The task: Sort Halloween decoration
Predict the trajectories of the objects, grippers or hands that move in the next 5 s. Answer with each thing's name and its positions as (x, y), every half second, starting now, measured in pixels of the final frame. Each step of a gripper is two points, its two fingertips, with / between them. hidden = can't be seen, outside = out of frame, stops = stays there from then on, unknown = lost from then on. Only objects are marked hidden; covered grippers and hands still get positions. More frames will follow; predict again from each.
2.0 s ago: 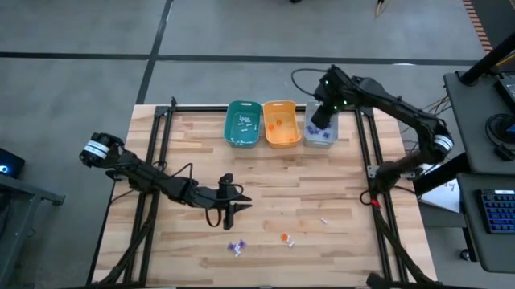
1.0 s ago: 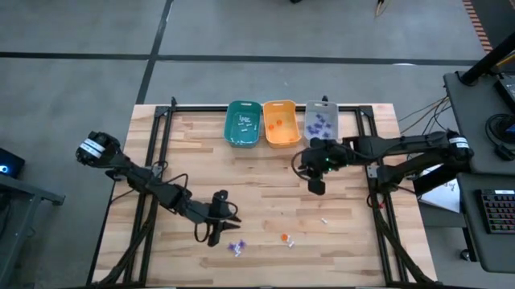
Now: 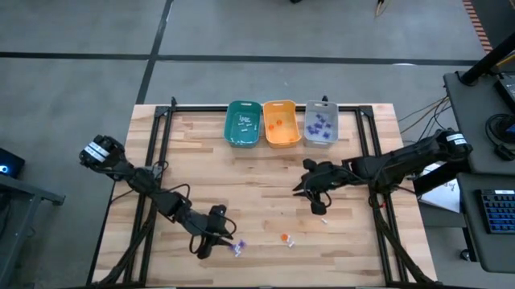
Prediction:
purple toy spider: (231, 246) (231, 246) (231, 246) (231, 246) (231, 246) (230, 243) (235, 233) (241, 223) (242, 222) (241, 222) (260, 210)
robot's left gripper: (232, 241)/(231, 245) (232, 236)/(227, 249) (234, 240)/(230, 252) (232, 241)/(230, 250) (231, 242)/(230, 246) (229, 243)/(229, 245) (235, 233)/(234, 235) (239, 222)/(239, 224) (240, 221)/(240, 224) (240, 221)/(240, 223) (248, 211)/(248, 213)
robot's right gripper: (293, 195)/(293, 192) (293, 195)/(293, 192) (293, 195)/(293, 192) (293, 195)/(293, 192) (293, 195)/(293, 192) (293, 195)/(293, 192) (292, 194)/(292, 192) (271, 204)/(272, 198) (250, 218)/(249, 210) (255, 217)/(254, 208) (270, 212)/(270, 204)

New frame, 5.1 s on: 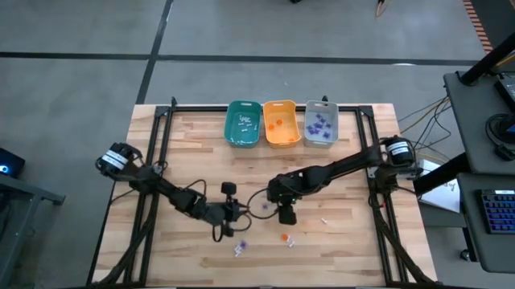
robot's left gripper: (249, 208)/(249, 210) (263, 205)/(263, 207) (264, 206)/(264, 208) (263, 207)/(263, 209) (261, 207)/(261, 209) (261, 207)/(261, 209) (261, 207)/(261, 209) (255, 200)/(255, 202) (257, 205)/(257, 207) stops
robot's right gripper: (275, 211)/(274, 204) (276, 212)/(276, 205) (270, 207)/(271, 200) (267, 209)/(268, 202) (265, 209)/(266, 202) (265, 206)/(266, 202) (264, 202)/(264, 202) (264, 200)/(264, 200) (266, 202)/(266, 202) (264, 205)/(265, 202) (261, 205)/(264, 200)

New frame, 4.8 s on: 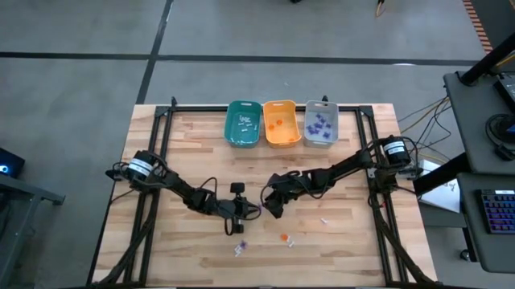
robot's left gripper: (257, 208)/(257, 210) (257, 208)/(257, 210) (257, 208)/(257, 210) (257, 208)/(257, 210) (257, 208)/(257, 210) (257, 208)/(257, 210) (257, 208)/(257, 210) (253, 204)/(253, 206) (246, 196)/(246, 198) stops
robot's right gripper: (262, 205)/(264, 200) (259, 205)/(261, 201) (262, 207)/(264, 203) (264, 212)/(266, 208) (261, 215)/(263, 211) (260, 214)/(261, 211) (260, 212)/(260, 212) (260, 210)/(260, 210) (265, 190)/(265, 190) (312, 128)/(312, 128) (323, 120)/(323, 120)

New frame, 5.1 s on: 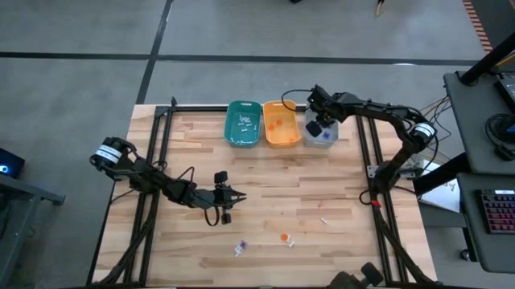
robot's left gripper: (246, 196)/(246, 198) (246, 196)/(246, 198) (247, 196)/(247, 198) (260, 210)/(260, 213) (261, 221)/(259, 229) (281, 228)/(278, 242) (287, 231)/(285, 244) (287, 230)/(286, 242) (288, 232)/(286, 243) (287, 235)/(287, 240) (286, 235)/(285, 238)
robot's right gripper: (322, 121)/(322, 121) (319, 122)/(322, 120) (317, 118)/(322, 115) (311, 152)/(314, 147) (311, 201)/(312, 194) (309, 210)/(309, 204) stops

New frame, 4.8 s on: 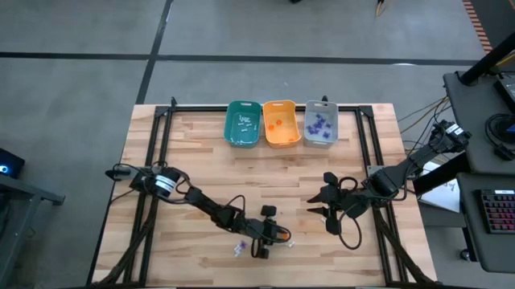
small orange pumpkin: (284, 236) (282, 230) (279, 188) (275, 143) (271, 118) (270, 109) (278, 108) hidden hidden hidden hidden
robot's left gripper: (286, 235)/(286, 239) (285, 228)/(285, 232) (282, 186)/(282, 189) (272, 131)/(274, 134) (273, 117)/(275, 120) (270, 104)/(271, 107) (280, 104)/(281, 107) (276, 118)/(277, 120) (271, 124)/(272, 127) (272, 123)/(273, 127) (275, 117)/(276, 124)
robot's right gripper: (308, 210)/(308, 204) (307, 208)/(307, 202) (302, 193)/(303, 187) (299, 170)/(300, 164) (299, 161)/(301, 156) stops

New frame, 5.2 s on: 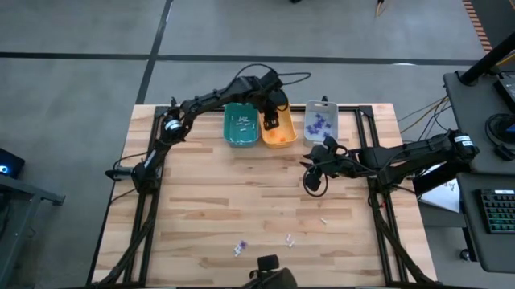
robot's left gripper: (275, 112)/(277, 118) (272, 122)/(273, 126) (265, 148)/(265, 153) (256, 171)/(257, 176) (255, 175)/(255, 180) (255, 179)/(255, 184) (255, 179)/(255, 184) (255, 178)/(255, 183) (255, 178)/(256, 183) (248, 175)/(248, 180) (234, 167)/(235, 172)
robot's right gripper: (301, 163)/(303, 158) (300, 174)/(302, 169) (301, 198)/(303, 193) (318, 212)/(321, 208) (324, 224)/(327, 219) (322, 222)/(325, 218) (322, 222)/(323, 218) (322, 220)/(322, 220) (302, 202)/(302, 202) (263, 170)/(263, 170) (254, 124)/(254, 124)

